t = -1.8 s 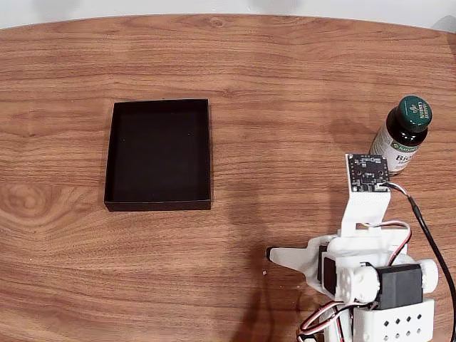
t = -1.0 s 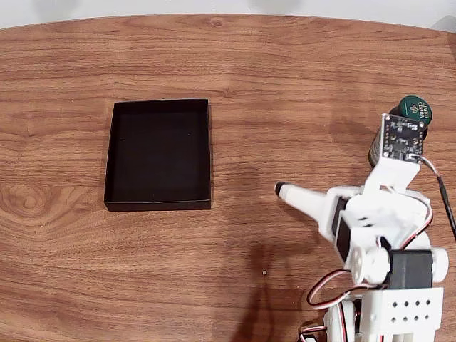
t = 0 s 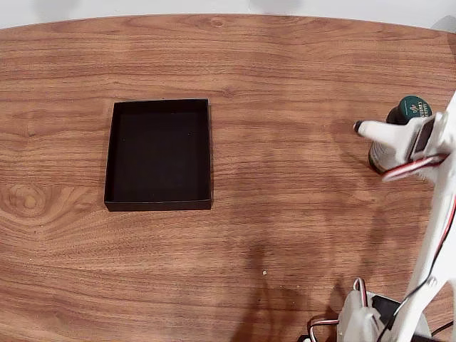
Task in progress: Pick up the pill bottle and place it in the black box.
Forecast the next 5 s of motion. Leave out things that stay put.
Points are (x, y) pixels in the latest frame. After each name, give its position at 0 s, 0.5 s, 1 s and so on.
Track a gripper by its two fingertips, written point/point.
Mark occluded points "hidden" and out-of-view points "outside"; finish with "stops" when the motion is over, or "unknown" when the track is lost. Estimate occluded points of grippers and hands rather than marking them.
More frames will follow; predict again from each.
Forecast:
pill bottle with green cap: (400, 136) (400, 136) (400, 136) (400, 136) (400, 136) (400, 136) (400, 136) (400, 136) (400, 136) (401, 137) (405, 126)

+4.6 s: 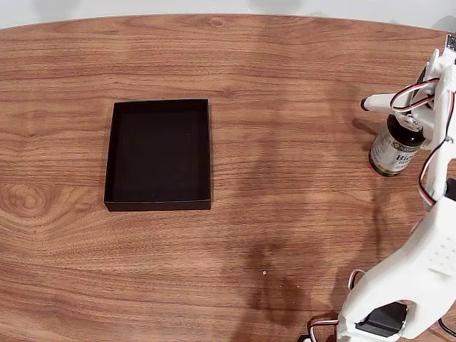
pill bottle with green cap: (401, 137) (404, 125) (398, 121) (396, 121) (396, 123) (395, 124) (395, 123) (390, 116) (360, 94) (290, 84) (211, 77)
gripper: outside outside outside outside outside outside outside outside/(432, 1) outside outside outside

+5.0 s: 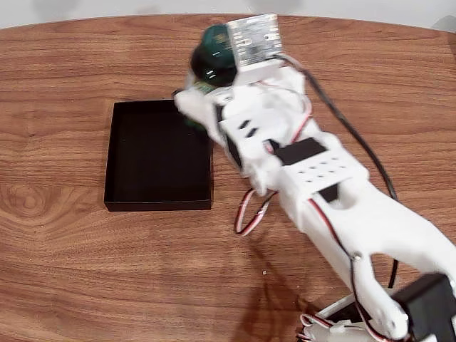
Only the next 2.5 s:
pill bottle with green cap: (211, 77) (183, 94) (155, 111) (144, 118) stops
gripper: outside outside outside/(109, 14) outside/(109, 15) outside/(99, 21) (150, 3)/(88, 35)

